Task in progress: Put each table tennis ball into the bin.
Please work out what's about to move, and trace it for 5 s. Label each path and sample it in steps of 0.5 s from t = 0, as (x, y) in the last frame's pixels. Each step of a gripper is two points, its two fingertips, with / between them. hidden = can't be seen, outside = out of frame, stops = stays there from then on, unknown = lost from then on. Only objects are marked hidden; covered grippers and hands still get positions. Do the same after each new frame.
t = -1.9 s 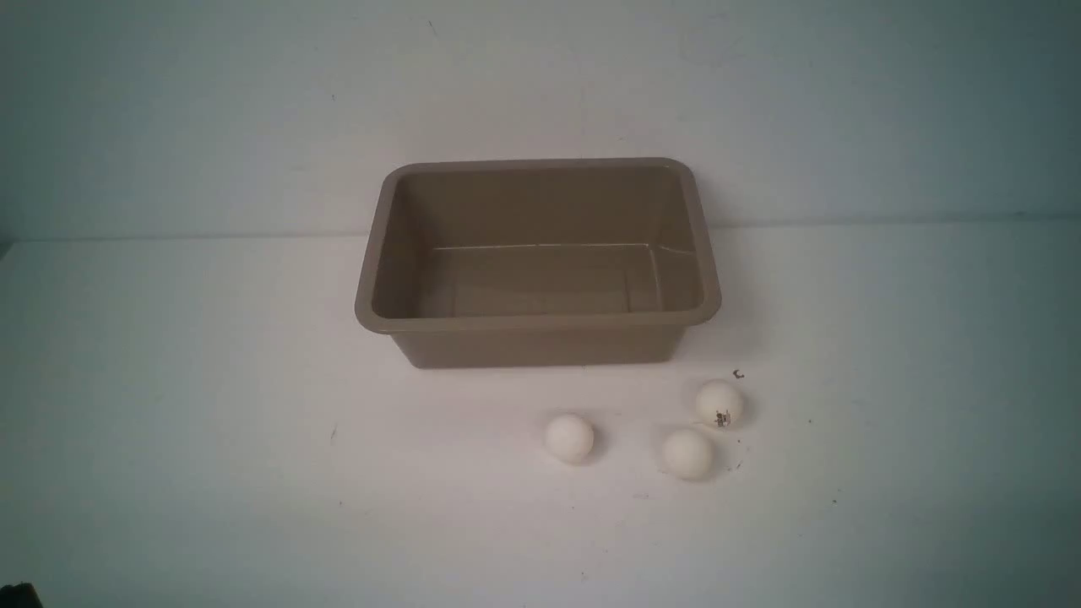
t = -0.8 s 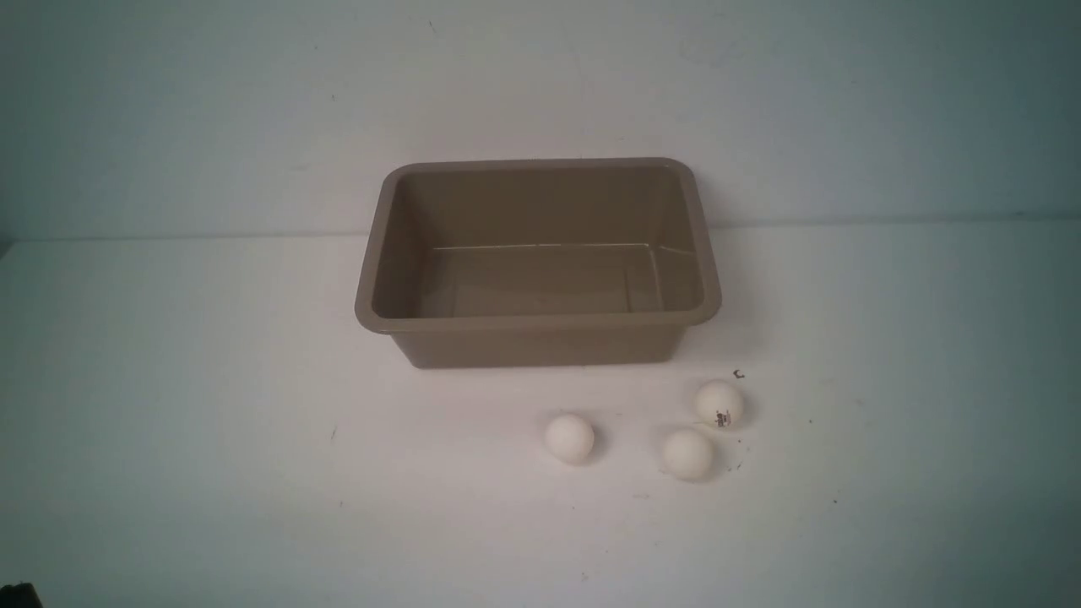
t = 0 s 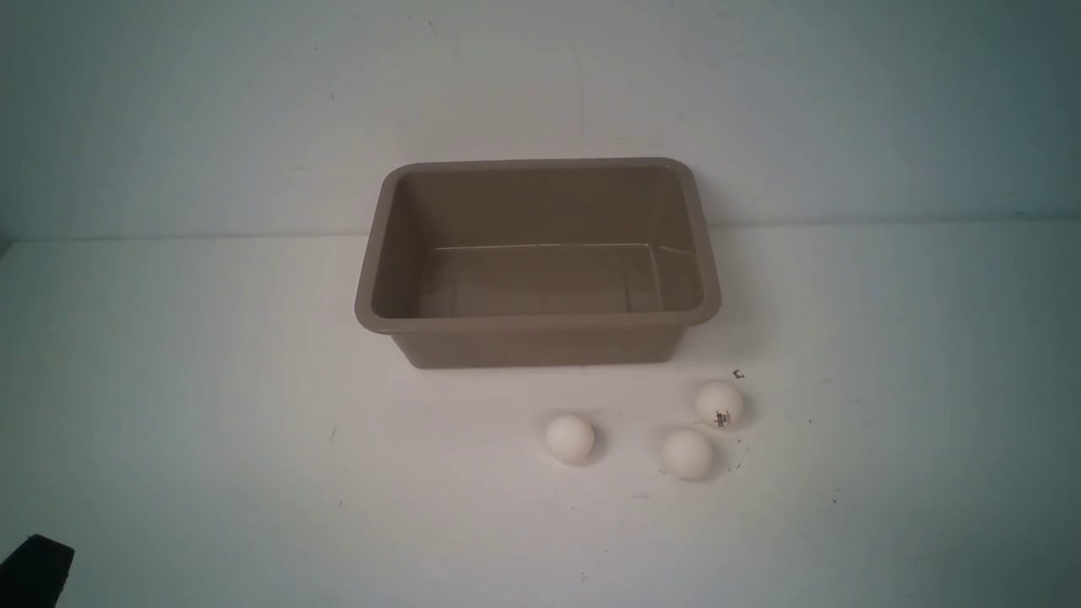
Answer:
white table tennis ball with logo: (720, 404) (720, 404) (720, 404) (720, 404) (720, 404) (720, 404) (720, 404) (720, 404) (720, 404) (720, 404) (753, 401)
robot's left gripper: (51, 549)/(51, 549) (30, 532)/(30, 532) (28, 474)/(28, 474) (191, 464)/(191, 464) (214, 459)/(214, 459) (191, 556)/(191, 556) (122, 599)/(122, 599) outside stops
robot's right gripper: outside outside outside (1068, 319)/(1069, 319) outside (892, 329)/(892, 329) (789, 341)/(791, 341) (725, 386)/(773, 369) (684, 377)/(742, 357) (688, 403)/(742, 382) (729, 417)/(766, 398)

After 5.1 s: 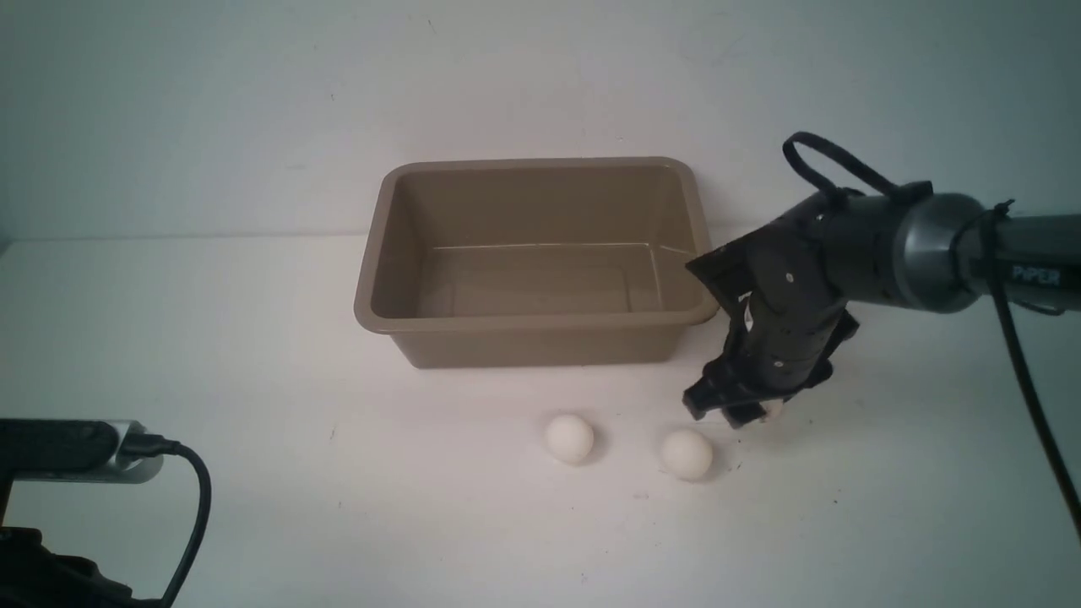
white table tennis ball with logo: (762, 400) hidden hidden (657, 267) (652, 260) (646, 251) (640, 242) stops
white table tennis ball: (687, 453) (687, 453) (687, 453) (687, 453) (687, 453) (687, 453) (687, 453) (687, 453) (694, 454) (729, 459) (770, 353)
robot's right gripper: (753, 412)/(789, 389) (699, 204)/(740, 183) (627, 265)/(662, 248) (616, 281)/(660, 261) (665, 248)/(720, 219) (694, 355)/(750, 330) (690, 424)/(746, 403) (662, 438)/(713, 412) (656, 450)/(704, 423) (684, 462)/(721, 439) (794, 376)/(830, 344)

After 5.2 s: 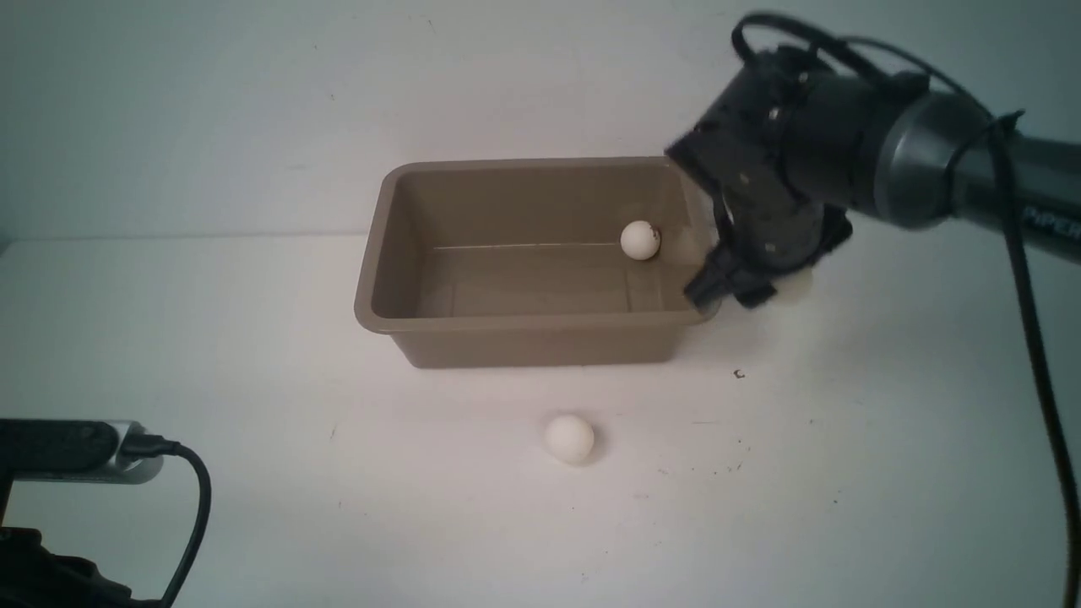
white table tennis ball: (787, 280) (679, 216) (653, 268) (627, 319) hidden hidden hidden hidden hidden hidden hidden
robot's right gripper: (759, 275)/(799, 245) (650, 222)/(690, 196) (618, 299)/(652, 275) (606, 293)/(648, 265) (516, 149)/(572, 139) (452, 402)/(503, 367) (520, 416)/(565, 375) (541, 422)/(584, 383) (540, 423)/(585, 387) (544, 454)/(587, 419) (544, 455)/(579, 427)

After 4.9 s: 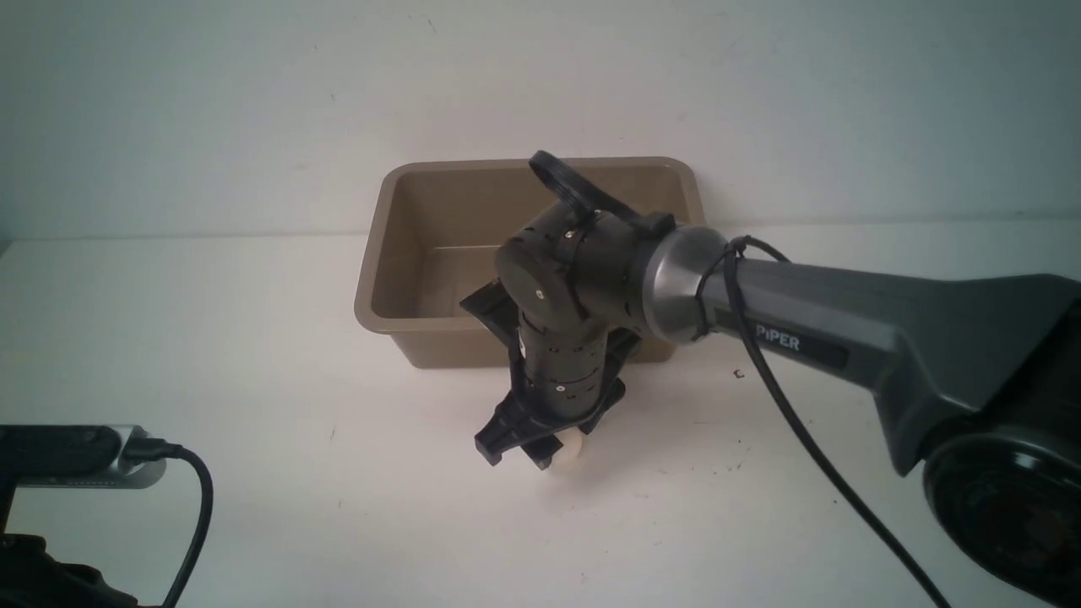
white table tennis ball: (561, 444) hidden hidden hidden hidden hidden (571, 329) stops
robot's left gripper: outside outside outside outside outside outside outside outside outside outside (85, 581)/(85, 581)
robot's right gripper: (543, 455)/(579, 427) (518, 492)/(552, 462) (490, 249)/(526, 214) (593, 234)/(627, 206) (590, 283)/(625, 257) (595, 259)/(633, 231) outside (988, 119)/(988, 119) (981, 485)/(981, 485) (957, 525)/(958, 524) (962, 528)/(962, 528)

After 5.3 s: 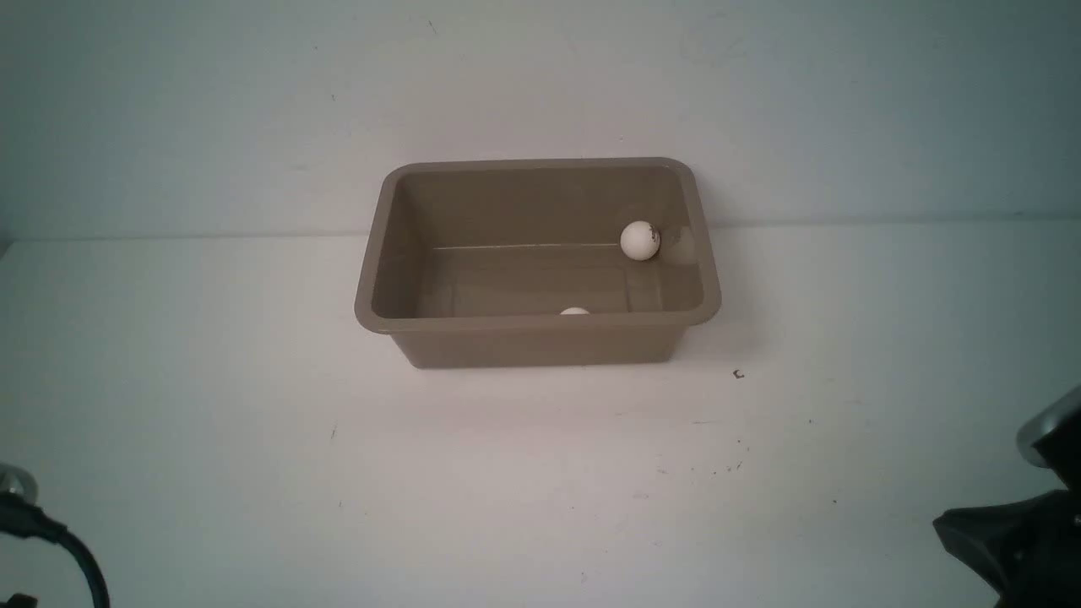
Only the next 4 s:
robot's left gripper: outside (26, 575)/(26, 575) outside stops
robot's right gripper: (962, 528)/(962, 528) (962, 529)/(962, 529) (963, 530)/(963, 530) (963, 530)/(963, 530) outside outside outside outside outside

